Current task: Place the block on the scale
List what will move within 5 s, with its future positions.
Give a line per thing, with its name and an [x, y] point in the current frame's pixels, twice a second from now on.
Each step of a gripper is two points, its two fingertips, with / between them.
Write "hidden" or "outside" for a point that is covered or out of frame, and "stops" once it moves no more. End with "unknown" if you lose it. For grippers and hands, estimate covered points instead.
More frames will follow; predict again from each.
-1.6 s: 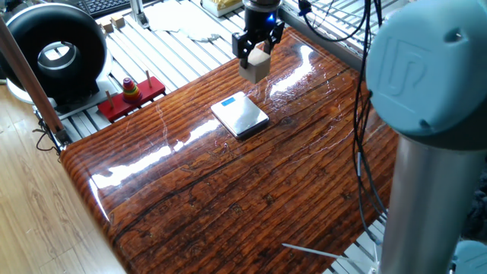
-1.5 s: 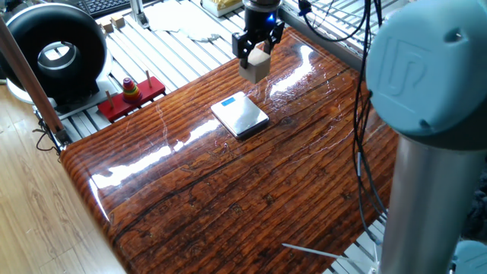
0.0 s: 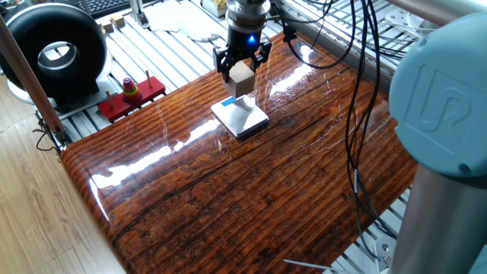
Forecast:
wooden block: [239, 80] [242, 85] [246, 92] [245, 95] [242, 97] [239, 98] stops
gripper: [238, 79]/[238, 79] [240, 86]/[240, 86] [246, 91]/[246, 91] [244, 94]/[245, 94] [239, 96]/[242, 95] [232, 97]/[240, 96] [230, 98]/[242, 96] [228, 99]/[245, 96] [226, 99]/[248, 95] [223, 98]/[252, 92] [221, 98]/[249, 92]

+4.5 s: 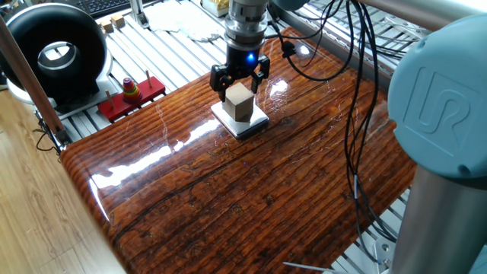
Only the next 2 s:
gripper: [223, 98]/[252, 92] [221, 98]/[249, 92] [224, 93]/[249, 87] [241, 78]/[244, 77] [246, 66]/[246, 66]

